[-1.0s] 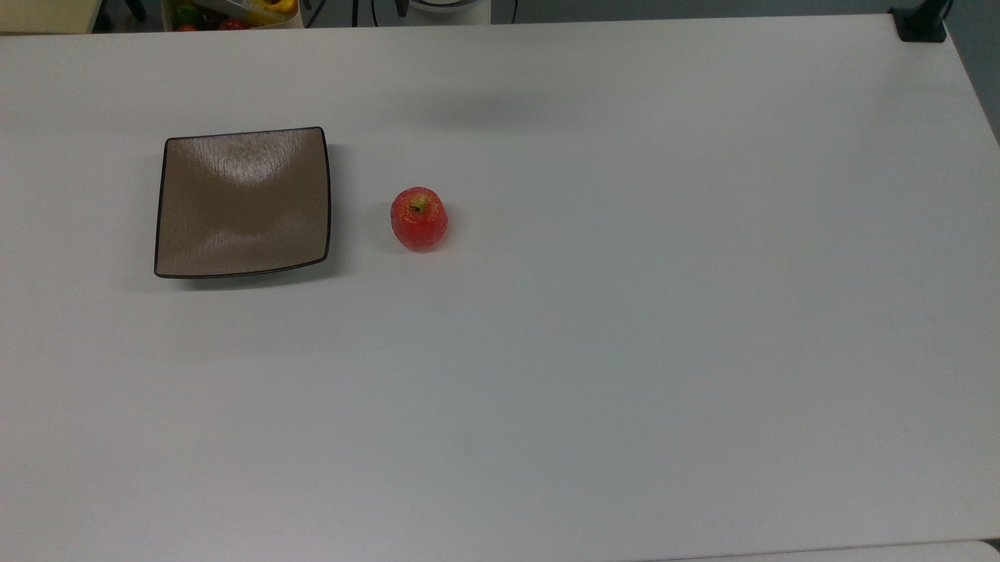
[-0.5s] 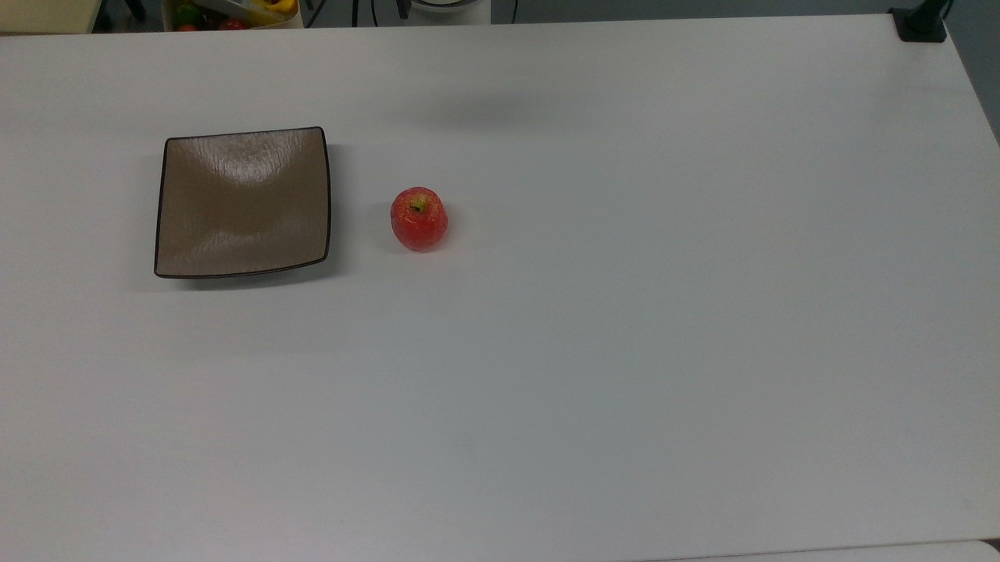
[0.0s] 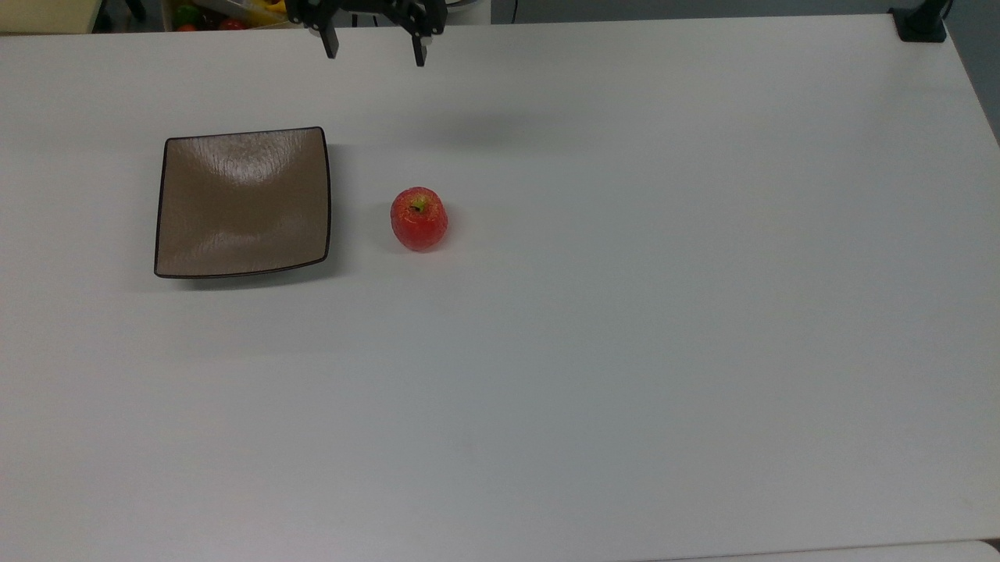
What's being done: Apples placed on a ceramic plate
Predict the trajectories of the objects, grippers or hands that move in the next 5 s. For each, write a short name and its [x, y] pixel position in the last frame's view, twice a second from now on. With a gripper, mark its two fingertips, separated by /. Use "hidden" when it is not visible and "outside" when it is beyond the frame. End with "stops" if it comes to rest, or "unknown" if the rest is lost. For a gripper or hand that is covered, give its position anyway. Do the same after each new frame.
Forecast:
red apple: [419, 219] [419, 219] [419, 219] [419, 219] [417, 219] [412, 214] [368, 175] [287, 163] [248, 195] [233, 204] [236, 198]
gripper: [336, 52]/[416, 58] [371, 130]/[445, 134] [377, 176]/[447, 180] [374, 201]/[441, 208] [386, 209]/[447, 214] [391, 210]/[439, 215] [343, 158]/[395, 167] [260, 141]/[310, 154] [235, 153]/[301, 171] [233, 150]/[301, 170] [244, 98]/[313, 123]

